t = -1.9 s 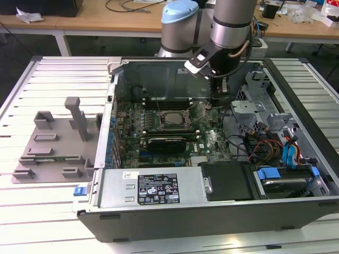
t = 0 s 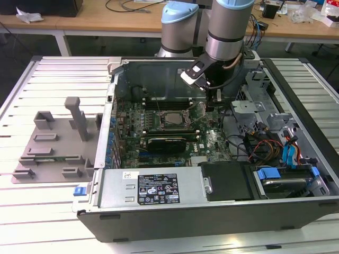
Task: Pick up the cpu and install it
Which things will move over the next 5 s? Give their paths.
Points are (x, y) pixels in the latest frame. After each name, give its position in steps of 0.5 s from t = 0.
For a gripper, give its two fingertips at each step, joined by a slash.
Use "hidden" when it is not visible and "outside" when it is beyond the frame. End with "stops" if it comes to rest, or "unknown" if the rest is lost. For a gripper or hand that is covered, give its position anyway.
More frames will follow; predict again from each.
metal CPU socket retention plate: (196, 113) (196, 113) (196, 112) (194, 112) (189, 111) (182, 113) (174, 119) stops
gripper: (209, 111)/(209, 111) (209, 111)/(209, 111) (207, 110)/(207, 110) (206, 110)/(206, 110) (200, 110)/(200, 110) (190, 109)/(190, 109) (190, 109)/(190, 109) (190, 109)/(189, 109) (182, 110)/(182, 110) (179, 113)/(179, 113) (177, 114)/(177, 114)

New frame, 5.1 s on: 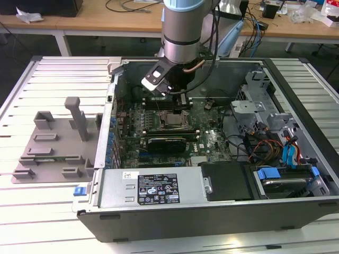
gripper: (177, 114)/(177, 114) (177, 114)/(177, 113) (177, 113)/(177, 113) (177, 113)/(176, 113) (176, 113)/(176, 113) (176, 113)/(176, 113) (176, 113)/(176, 113) (176, 113)/(175, 113) (175, 113)/(175, 113) (172, 115)/(172, 115) (169, 116)/(169, 117)

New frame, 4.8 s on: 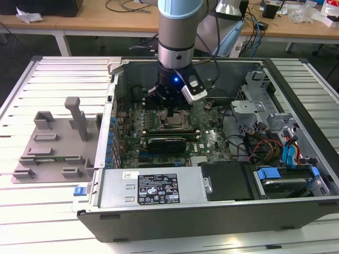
gripper: (171, 116)/(170, 116) (167, 118)/(167, 118) (166, 118)/(166, 118) (165, 119)/(164, 119) (164, 120)/(163, 120) (164, 121)/(163, 121) (164, 121)/(163, 121) (164, 120)/(163, 120) (164, 117)/(164, 117) (165, 117)/(165, 117) (174, 117)/(174, 117)

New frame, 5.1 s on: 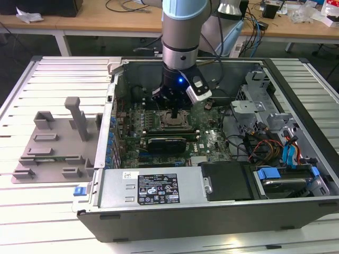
gripper: (175, 117)/(174, 117) (176, 116)/(176, 116) (177, 112)/(176, 112) (177, 112)/(176, 112) (177, 112)/(176, 112) (176, 112)/(176, 112) (167, 112)/(167, 112) (159, 112)/(159, 112) (158, 111)/(158, 111) (159, 108)/(158, 108) (156, 108)/(156, 108)

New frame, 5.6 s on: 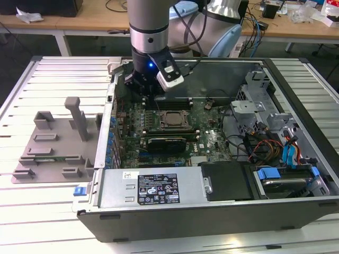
thin metal socket lever: (157, 104) (157, 104) (157, 104) (157, 104) (157, 104) (157, 104) (157, 104) (158, 103) (160, 104) (166, 105) (170, 106)
gripper: (152, 104)/(152, 104) (149, 103)/(149, 103) (149, 102)/(149, 102) (148, 102)/(148, 102) (147, 101)/(147, 101) (148, 97)/(147, 97) (148, 98)/(148, 98) (151, 98)/(151, 98) (155, 98)/(155, 98) (158, 98)/(158, 98) (162, 99)/(161, 99)

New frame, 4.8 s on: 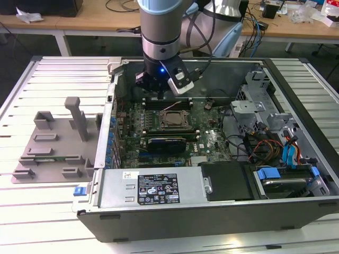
gripper: (161, 98)/(160, 98) (162, 99)/(161, 99) (162, 99)/(162, 99) (164, 101)/(164, 101) (165, 101)/(165, 101) (165, 102)/(165, 102) (166, 103)/(166, 103) (167, 106)/(167, 106) (167, 106)/(167, 106) (169, 107)/(169, 107) (170, 106)/(170, 106)

